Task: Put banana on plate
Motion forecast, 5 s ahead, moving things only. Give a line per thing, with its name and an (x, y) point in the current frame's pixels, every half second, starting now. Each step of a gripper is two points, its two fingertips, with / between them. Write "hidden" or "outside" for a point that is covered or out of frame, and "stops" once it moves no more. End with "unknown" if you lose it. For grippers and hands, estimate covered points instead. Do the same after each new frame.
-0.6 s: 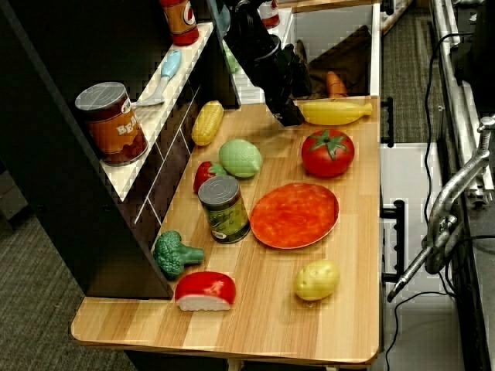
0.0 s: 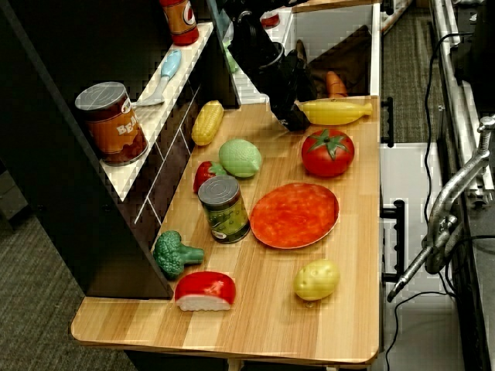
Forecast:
yellow toy banana: (333, 113) (333, 113) (333, 113) (333, 114) (327, 83) (321, 51) (323, 39) (309, 46) (295, 73) (299, 114) (304, 155)
black robot gripper: (303, 129)/(312, 99) (309, 130)/(319, 100) (315, 130)/(325, 101) (321, 131)/(331, 103) (315, 102)/(325, 72) (307, 72)/(317, 39) (308, 60)/(318, 27) (292, 63)/(303, 32) (277, 90)/(289, 60) (283, 135)/(292, 102) (289, 179)/(295, 145)

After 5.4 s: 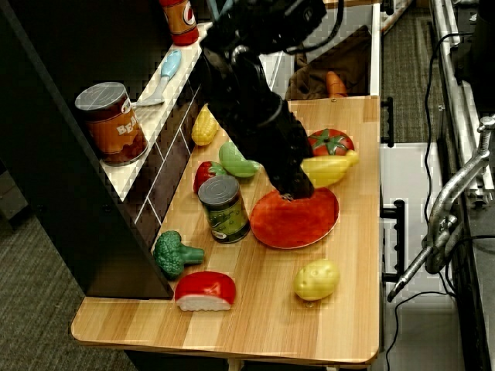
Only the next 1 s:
yellow toy banana: (317, 170) (315, 185) (312, 200)

